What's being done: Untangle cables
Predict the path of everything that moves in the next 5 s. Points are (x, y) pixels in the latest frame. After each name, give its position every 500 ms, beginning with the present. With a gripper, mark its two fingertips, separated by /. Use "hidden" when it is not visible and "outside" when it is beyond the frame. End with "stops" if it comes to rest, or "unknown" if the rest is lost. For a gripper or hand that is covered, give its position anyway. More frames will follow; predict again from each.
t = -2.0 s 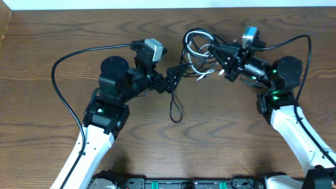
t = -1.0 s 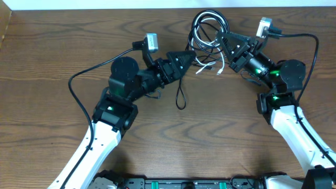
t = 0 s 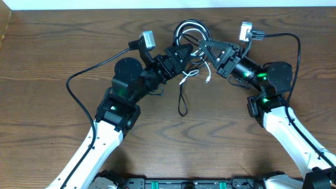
white cable: (194, 47) (188, 52) (187, 60) (190, 72) (192, 81) (191, 83) (190, 84) (190, 85) (194, 84) (197, 83) (198, 80)
thick black cable: (192, 44) (187, 48) (187, 56) (190, 67) (192, 77) (190, 78) (189, 79) (188, 80) (189, 80) (191, 80) (189, 78)
thin black cable: (188, 69) (186, 73) (187, 78) (190, 86) (191, 91) stops
robot's left gripper: (179, 52)/(191, 46) (179, 49)/(185, 45) (183, 49)/(184, 49) (183, 60)/(184, 61) (189, 71)/(190, 72) (190, 72)/(190, 73) (188, 71)/(188, 72) (189, 72)/(189, 73) (192, 75)/(192, 76) (192, 72)/(193, 73) (182, 63)/(183, 64)
robot's right gripper: (202, 43)/(202, 43) (197, 48)/(197, 48) (196, 51)/(200, 44) (211, 48)/(220, 37) (211, 48)/(220, 42) (199, 61)/(204, 60) (193, 68)/(196, 66) (192, 67)/(193, 66) (193, 66)/(195, 66) (200, 70)/(200, 70) (217, 64)/(217, 64)

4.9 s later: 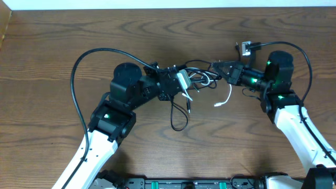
white cable: (201, 82) (188, 70) (180, 64) (176, 65) (174, 66) (175, 64) (176, 59) (183, 54) (195, 52) (197, 52) (200, 51)
thick black cable: (192, 80) (179, 67) (170, 59) (169, 60) (168, 61) (171, 60) (175, 54) (182, 53) (187, 53) (171, 45) (155, 37)
thin black cable: (193, 92) (187, 89) (182, 89) (180, 96) (182, 102) (186, 105) (188, 102) (192, 97) (205, 90) (225, 78) (245, 66)
robot's left gripper: (185, 65)/(185, 66) (163, 48)/(164, 49) (127, 35)/(129, 36) (133, 36)/(135, 36) (148, 38)/(149, 38) (157, 42)/(158, 42) (158, 36)/(159, 36) (176, 41)/(177, 41) (199, 60)/(200, 61) (175, 43)/(176, 44) (120, 29)/(121, 29)
robot's right gripper: (216, 65)/(216, 65) (217, 67)/(217, 67) (222, 69)/(222, 69) (210, 63)/(216, 55) (190, 70)/(198, 56) (181, 65)/(193, 53) (183, 64)/(199, 53) (190, 54)/(210, 47) (213, 41)/(237, 43) (229, 50)/(252, 54) (240, 52)/(262, 59)

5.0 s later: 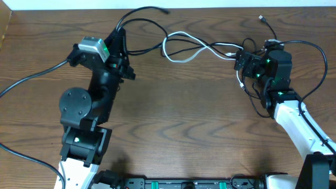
white cable: (200, 51) (174, 65) (149, 77) (152, 76) (158, 77) (163, 81) (166, 86) (170, 88) (179, 77) (181, 77) (182, 77)
thick black cable: (155, 37) (146, 45) (141, 59) (148, 61) (156, 63) (162, 66) (168, 69) (170, 70) (166, 65) (175, 71) (176, 70)
thin black cable: (245, 66) (238, 72) (201, 72) (199, 72) (199, 72) (200, 73) (202, 74) (204, 75) (207, 78) (212, 81) (212, 81)
robot's left gripper: (120, 29)/(121, 29) (115, 31)/(116, 31) (119, 32)/(120, 32) (141, 38)/(142, 38) (155, 42)/(155, 43) (160, 43)/(161, 44) (174, 50)/(175, 51) (167, 45)/(168, 45) (137, 47)/(138, 47) (122, 55)/(148, 51) (138, 52)/(165, 59)
robot's right gripper: (240, 52)/(262, 59) (225, 57)/(245, 59) (207, 68)/(220, 57) (184, 77)/(196, 58) (175, 72)/(190, 49) (164, 79)/(177, 52) (164, 73)/(174, 55) (173, 61)/(173, 61) (187, 53)/(187, 53) (190, 51)/(190, 51) (191, 51)/(191, 51)

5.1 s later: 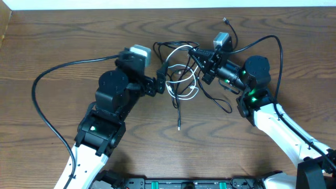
white cable: (183, 77) (194, 83) (205, 90) (203, 93) (203, 94) (200, 94) (196, 93) (187, 100) (185, 100) stops
thick black cable: (176, 70) (187, 77) (199, 84) (197, 86) (200, 89) (198, 87) (196, 86) (186, 93) (185, 92) stops
thin black cable: (212, 81) (223, 82) (234, 83) (234, 83) (232, 86) (231, 87) (230, 87) (227, 87) stops
robot's left gripper: (142, 52)/(168, 63) (147, 50)/(171, 68) (155, 53)/(177, 74) (164, 56)/(183, 78) (167, 58)/(183, 77) (169, 60)/(174, 65) (169, 56)/(170, 57) (174, 59)/(175, 60) (155, 62)/(160, 65) (137, 62)/(159, 70) (130, 63)/(154, 70)
robot's right gripper: (190, 51)/(190, 51) (205, 56)/(205, 56) (209, 68)/(209, 68) (206, 73)/(206, 73) (205, 71)/(205, 71) (202, 75)/(202, 75) (202, 77)/(202, 75) (203, 77)/(202, 72) (198, 76)/(200, 72) (181, 87)/(193, 82) (173, 95)/(184, 90)

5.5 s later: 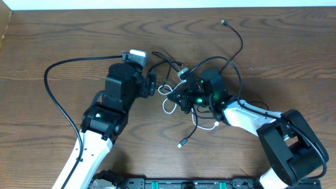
white cable: (183, 101) (190, 87) (197, 65) (203, 51) (207, 34) (247, 37) (231, 45) (254, 42) (277, 39) (299, 42) (311, 68)
thick black cable: (182, 91) (183, 88) (189, 74) (196, 67) (192, 74) (198, 72) (195, 75) stops
thin black cable: (227, 87) (228, 87) (229, 86) (231, 85) (231, 85) (233, 83) (230, 83) (230, 83) (230, 83) (230, 83) (234, 91)
robot's left gripper: (129, 64)/(153, 70) (128, 64)/(152, 70) (139, 66)/(161, 74) (141, 67)/(163, 75) (145, 66)/(166, 75) (147, 67)/(168, 76) (152, 69)/(172, 78) (152, 69)/(172, 79) (150, 70)/(174, 81) stops
robot's right gripper: (168, 95)/(168, 95) (183, 59)/(183, 59) (197, 26)/(197, 26) (210, 2)/(210, 2) outside outside outside outside outside outside outside

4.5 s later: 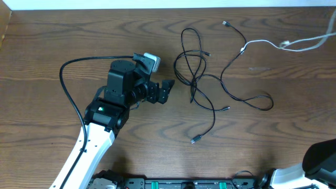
white cable: (299, 42) (311, 68) (317, 55) (294, 43) (271, 31) hidden hidden hidden hidden hidden hidden
thin black cable: (230, 83) (234, 91) (234, 91) (233, 89) stops
robot's left gripper: (150, 70)/(173, 81) (150, 71)/(173, 81) (150, 71)/(173, 82) (150, 71)/(173, 82) (150, 71)/(173, 82) (150, 71)/(173, 82) (150, 71)/(173, 82) (150, 71)/(173, 82) (150, 71)/(173, 82) (150, 71)/(173, 82) (135, 71)/(161, 79)
robot's right gripper: outside outside outside outside outside outside outside outside outside outside (309, 41)/(327, 44)

